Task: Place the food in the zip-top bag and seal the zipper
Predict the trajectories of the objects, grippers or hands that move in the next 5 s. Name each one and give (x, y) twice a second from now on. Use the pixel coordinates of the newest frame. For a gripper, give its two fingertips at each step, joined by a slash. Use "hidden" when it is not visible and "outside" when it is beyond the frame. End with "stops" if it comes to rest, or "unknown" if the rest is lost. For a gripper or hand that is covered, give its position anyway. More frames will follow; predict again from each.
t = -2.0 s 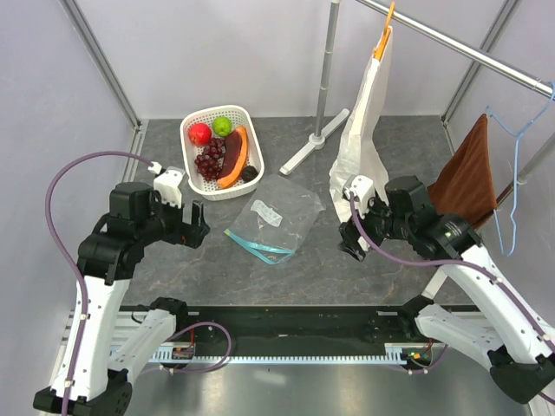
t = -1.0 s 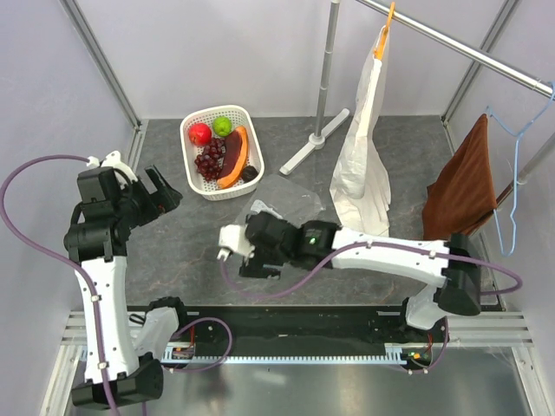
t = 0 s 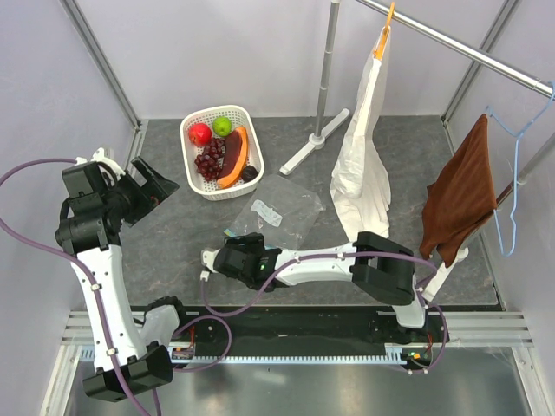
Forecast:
clear zip-top bag with blue zipper: (275, 219) (279, 211) (287, 195) (293, 187) (294, 182) stops
robot's left gripper: (154, 204)/(176, 185) (160, 204)/(181, 186) (173, 189)/(191, 177) (197, 179)/(220, 174) (202, 174)/(223, 173) (176, 178)/(197, 181) (216, 137)/(238, 144) (220, 158)/(241, 163) (224, 159)/(245, 165) (226, 160)/(243, 165) (217, 127)/(236, 131)
robot's right gripper: (255, 250)/(254, 232) (261, 223)/(261, 223) (290, 178)/(290, 178) (307, 168)/(307, 168) (291, 166)/(291, 166) (297, 161)/(297, 161) (303, 163)/(303, 163) (304, 165)/(304, 165) (305, 169)/(305, 169) stops

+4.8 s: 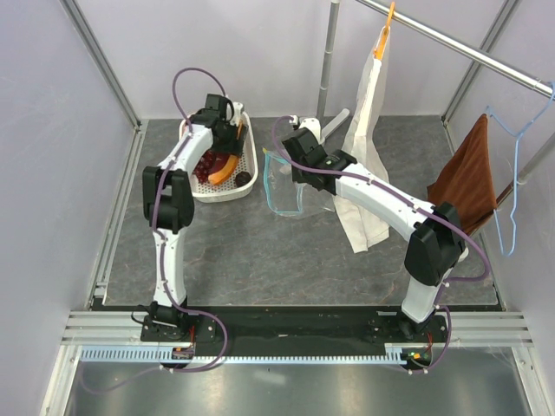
clear zip-top bag with blue zipper: (297, 183) (296, 183) (296, 187) (296, 192) (300, 193) (287, 185) (278, 189) (276, 195) (270, 189) (258, 167) (251, 158)
orange and dark red papaya slice: (229, 156) (230, 169) (233, 183) (240, 199) (251, 212) (255, 215) (249, 203) (252, 202) (252, 200) (249, 197) (249, 213)
robot's left gripper: (223, 150)/(241, 155) (213, 129)/(232, 134) (237, 207)/(249, 222) (234, 205)/(249, 221) (251, 211)/(266, 221) (262, 222)/(270, 212) (256, 201)/(258, 184) (258, 201)/(261, 179) (258, 199)/(260, 179) (257, 197)/(258, 187) (255, 217)/(257, 208)
robot's right gripper: (302, 171)/(302, 171) (301, 169)/(301, 169) (296, 170)/(296, 170) (291, 175)/(291, 175) (288, 180)/(288, 180) (285, 174)/(285, 174) (275, 178)/(275, 178) (267, 183)/(267, 183) (262, 183)/(262, 183) (269, 183)/(269, 183) (266, 171)/(266, 171)

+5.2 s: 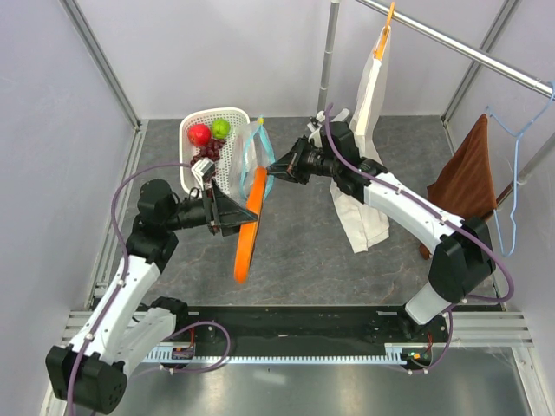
clear zip-top bag with blue zipper: (251, 159) (264, 187) (276, 214) (265, 223) (261, 222) (268, 221) (282, 207) (272, 213) (274, 214) (279, 212) (279, 213)
orange and dark red papaya slice: (250, 224) (252, 183) (254, 145) (265, 167) (265, 185) (267, 198) (270, 225) (262, 232) (266, 232) (272, 231) (272, 231)
robot's left gripper: (257, 224)/(257, 217) (251, 189)/(249, 206) (257, 143)/(268, 164) (267, 166)/(276, 188) (265, 184)/(274, 207) (261, 189)/(273, 211) (239, 194)/(254, 203) (217, 219)/(233, 220) (222, 234)/(238, 231) (229, 234)/(241, 230) (232, 234)/(242, 230)
robot's right gripper: (267, 171)/(267, 171) (274, 176)/(274, 176) (274, 201)/(274, 201) (267, 204)/(267, 204) stops

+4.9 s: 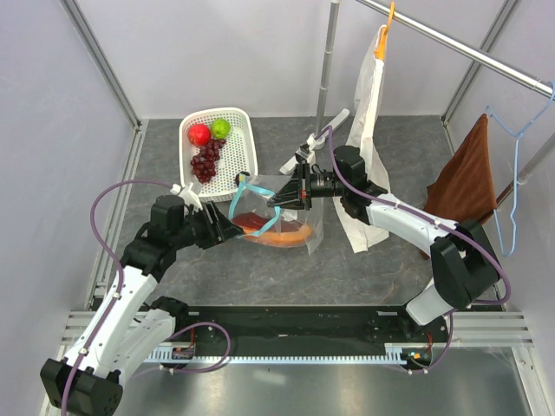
clear zip-top bag with blue zipper: (279, 212) (279, 222) (286, 227) (290, 230) (288, 233) (284, 232) (289, 231) (294, 235) (293, 237) (291, 236) (284, 235)
orange and dark red papaya slice: (272, 231) (266, 234) (271, 235) (276, 239) (274, 242) (267, 240) (273, 240) (279, 244) (277, 245) (274, 244) (265, 241)
robot's right gripper: (268, 205)/(268, 205) (266, 214)/(266, 214) (267, 215)/(267, 215) (265, 218)/(265, 218) (264, 221)/(264, 221) stops

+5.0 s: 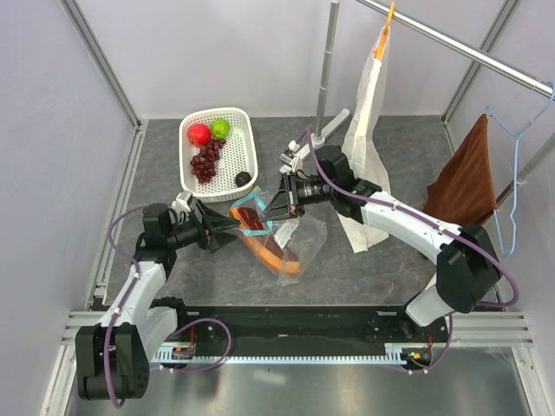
clear zip-top bag with blue zipper: (284, 235) (283, 237) (268, 234) (257, 238) (269, 229) (297, 224) stops
orange and dark red papaya slice: (265, 241) (266, 244) (259, 237) (262, 240) (269, 231) (301, 225) stops
bunch of dark red grapes: (206, 160) (206, 160) (206, 160) (206, 160) (206, 160) (206, 160) (206, 160) (206, 160) (209, 160) (208, 148) (228, 151)
robot's left gripper: (236, 236)/(239, 222) (236, 235)/(239, 225) (234, 222)/(234, 222) (248, 219)/(248, 219) (258, 227)/(258, 227) (260, 232)/(262, 233) (216, 168)/(237, 171) (205, 153)/(225, 161) (203, 160)/(218, 165) (213, 152)/(213, 152) (225, 127)/(225, 127)
robot's right gripper: (260, 219)/(260, 219) (259, 221)/(259, 221) (260, 224)/(260, 224) (266, 215)/(266, 215) (292, 218)/(292, 218) (305, 207)/(305, 207) (314, 203)/(314, 203) (313, 200)/(313, 200) stops

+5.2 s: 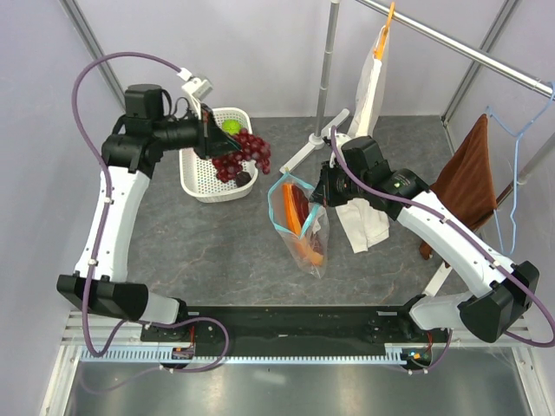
clear zip-top bag with blue zipper: (300, 224) (302, 224) (309, 225) (306, 223) (310, 222) (308, 223) (292, 208) (298, 211) (303, 214) stops
orange and dark red papaya slice: (301, 224) (303, 224) (309, 224) (310, 226) (314, 223) (307, 224) (276, 208) (290, 208) (303, 207) stops
bunch of dark red grapes: (241, 156) (273, 199) (287, 199) (297, 211) (312, 231) (308, 233) (289, 228) (298, 235) (306, 242) stops
robot's left gripper: (241, 146)/(241, 146) (275, 188)/(275, 188) (289, 188)/(289, 188) (291, 195)/(299, 191) (253, 185)/(266, 181) (262, 227)/(275, 223) (281, 189)/(281, 189) (269, 196)/(277, 196) (224, 160)/(241, 159) (231, 171)/(245, 169) (233, 180)/(249, 179)

